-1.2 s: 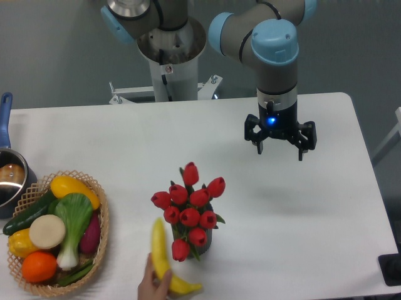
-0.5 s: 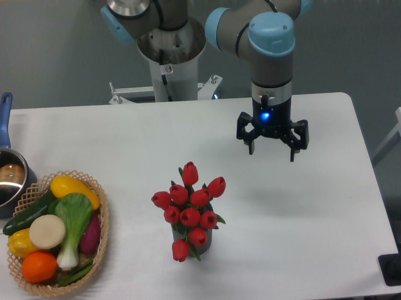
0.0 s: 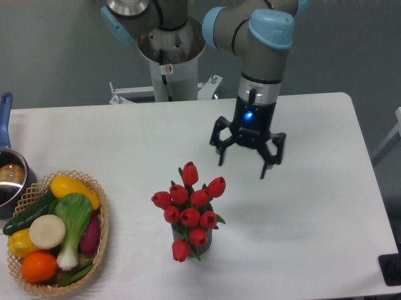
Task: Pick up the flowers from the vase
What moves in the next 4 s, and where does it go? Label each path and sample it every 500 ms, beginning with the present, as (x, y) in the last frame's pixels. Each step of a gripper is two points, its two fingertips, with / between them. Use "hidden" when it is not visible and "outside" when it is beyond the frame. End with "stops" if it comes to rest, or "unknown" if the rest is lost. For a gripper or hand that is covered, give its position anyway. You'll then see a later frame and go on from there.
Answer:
red tulip bouquet: (189, 211) (189, 211) (182, 216) (185, 214) (193, 202) (227, 193) (281, 176) (299, 177) (305, 182)
gripper: (261, 175)/(222, 163) (221, 214)/(185, 193) (199, 224)/(176, 206) (195, 216)/(195, 216) (196, 202)/(196, 202) (221, 194)/(221, 194) (272, 178)/(272, 178) (305, 169)/(305, 169) (304, 166)/(304, 166)

